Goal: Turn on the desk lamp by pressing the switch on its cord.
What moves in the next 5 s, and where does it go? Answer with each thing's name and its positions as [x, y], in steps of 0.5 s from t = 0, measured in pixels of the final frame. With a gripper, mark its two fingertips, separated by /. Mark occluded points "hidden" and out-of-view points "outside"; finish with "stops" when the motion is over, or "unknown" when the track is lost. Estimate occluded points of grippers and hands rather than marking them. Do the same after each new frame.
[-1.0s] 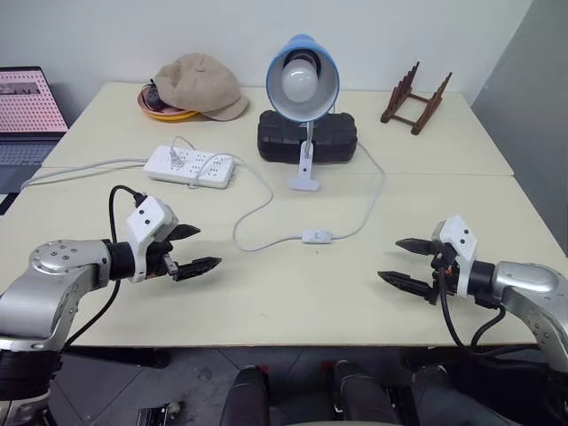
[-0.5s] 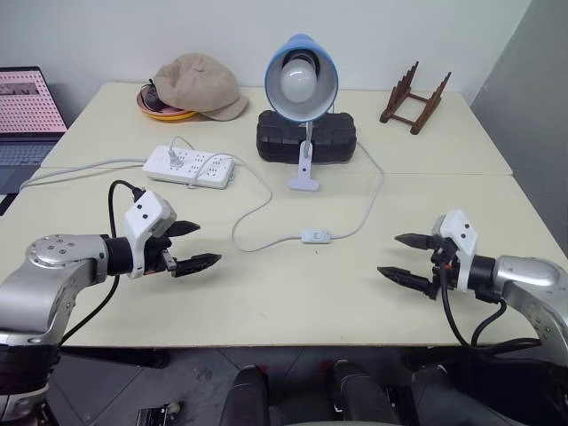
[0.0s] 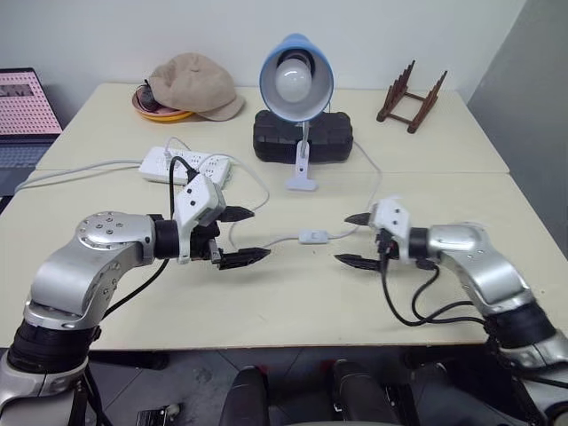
white inline cord switch: [313, 237] [314, 233] [317, 229] [312, 209] [304, 201] [300, 207] [298, 207] [298, 208] [298, 209] [296, 210] [309, 212]
left gripper: [255, 214]/[271, 251] [250, 217]/[267, 251] [244, 215]/[264, 245] [249, 221]/[272, 239] [284, 223]/[304, 225] [289, 218]/[306, 218] [290, 212]/[305, 211] [290, 210]/[304, 208] [291, 211]/[303, 209] [293, 214]/[300, 209] [275, 228]/[287, 230]
right gripper: [343, 220]/[334, 256] [329, 221]/[323, 250] [324, 220]/[320, 240] [316, 205]/[311, 218] [308, 195]/[303, 212] [304, 200]/[299, 216] [302, 200]/[297, 217] [302, 200]/[297, 218] [302, 201]/[296, 218] [301, 202]/[295, 221] [313, 206]/[308, 222]

